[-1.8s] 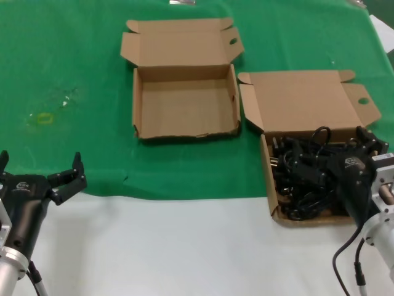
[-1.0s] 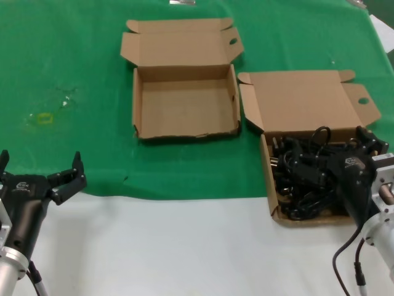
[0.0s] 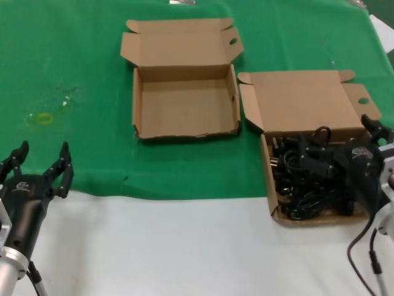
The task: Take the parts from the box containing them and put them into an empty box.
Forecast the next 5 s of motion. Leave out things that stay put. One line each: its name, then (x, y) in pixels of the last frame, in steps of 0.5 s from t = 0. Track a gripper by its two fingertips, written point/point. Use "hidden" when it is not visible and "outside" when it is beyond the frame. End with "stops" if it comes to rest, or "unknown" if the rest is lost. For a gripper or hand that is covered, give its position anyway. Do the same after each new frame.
bundled black power cord: (319, 158) (319, 158) (319, 158) (319, 158) (319, 158) (319, 158) (319, 158) (319, 161) (313, 131) (264, 101) (213, 92)
robot's left gripper: (21, 150)/(61, 149) (33, 147)/(51, 147) (39, 146)/(46, 146) stops
robot's right gripper: (302, 137)/(362, 119) (286, 157)/(330, 110) (317, 184)/(327, 120) (344, 185)/(332, 124) (339, 186)/(326, 129) (337, 181)/(327, 133) (329, 176)/(322, 145) (328, 169)/(325, 156) (323, 135)/(322, 126) (270, 104)/(270, 94) (213, 95)/(212, 86)

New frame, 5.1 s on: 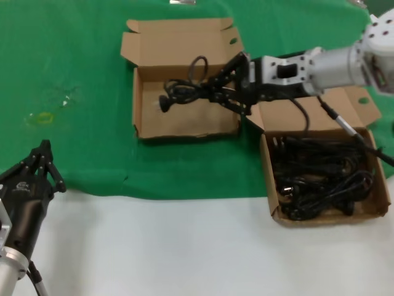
bundled black power cord: (203, 91) (193, 90) (188, 88) (190, 97) (193, 108) (193, 113) stops
robot's left gripper: (40, 146)/(45, 146) (40, 146)/(45, 146) (40, 146)/(45, 146) (40, 146)/(45, 146) (40, 146)/(45, 146) (40, 146)/(45, 146) (40, 146)/(45, 146) (38, 146)/(46, 146) (31, 147)/(52, 147) (15, 152)/(66, 151) (6, 155)/(72, 154)
robot's right gripper: (206, 94)/(206, 85) (195, 94)/(195, 85) (190, 93)/(191, 84) (186, 94)/(186, 85) (187, 99)/(187, 81) (194, 96)/(197, 62) (208, 97)/(218, 44) (213, 102)/(227, 46) (226, 113)/(252, 64) (243, 123)/(280, 83) (263, 132)/(310, 102)

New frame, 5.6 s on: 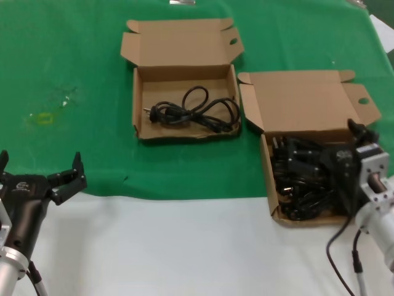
robot's right gripper: (291, 141)/(349, 123) (301, 143)/(362, 130) stops

